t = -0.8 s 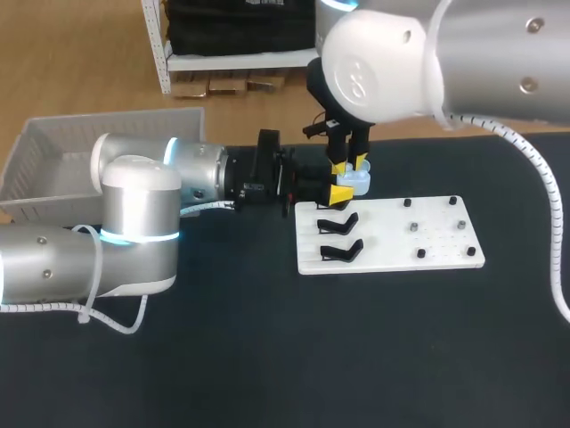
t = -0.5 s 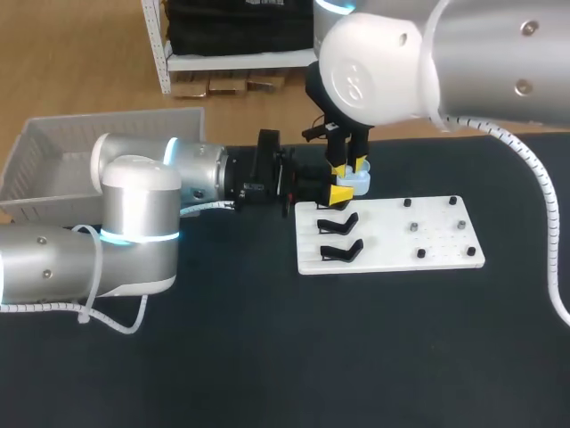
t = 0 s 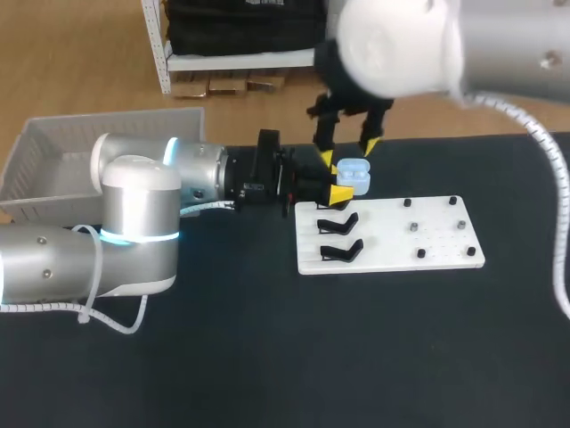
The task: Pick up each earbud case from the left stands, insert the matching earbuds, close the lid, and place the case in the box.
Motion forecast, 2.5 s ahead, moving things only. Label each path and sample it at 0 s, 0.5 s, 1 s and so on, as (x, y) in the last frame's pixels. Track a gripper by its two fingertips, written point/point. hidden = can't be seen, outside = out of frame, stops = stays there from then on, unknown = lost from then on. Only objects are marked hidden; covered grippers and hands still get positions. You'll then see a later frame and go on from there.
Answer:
light blue earbud case: (354, 177) (354, 177) (354, 177) (354, 178) (354, 181) (308, 170)
robot's left gripper: (352, 181)/(352, 190) (352, 181)/(352, 190) (352, 181)/(352, 190) (352, 181)/(352, 190) (352, 181)/(352, 190) (307, 170)/(307, 180)
robot's right gripper: (331, 164)/(362, 155) (356, 141)/(409, 145) (363, 156)/(414, 160) (362, 168)/(414, 172) (363, 147)/(414, 155) (397, 124)/(447, 142)

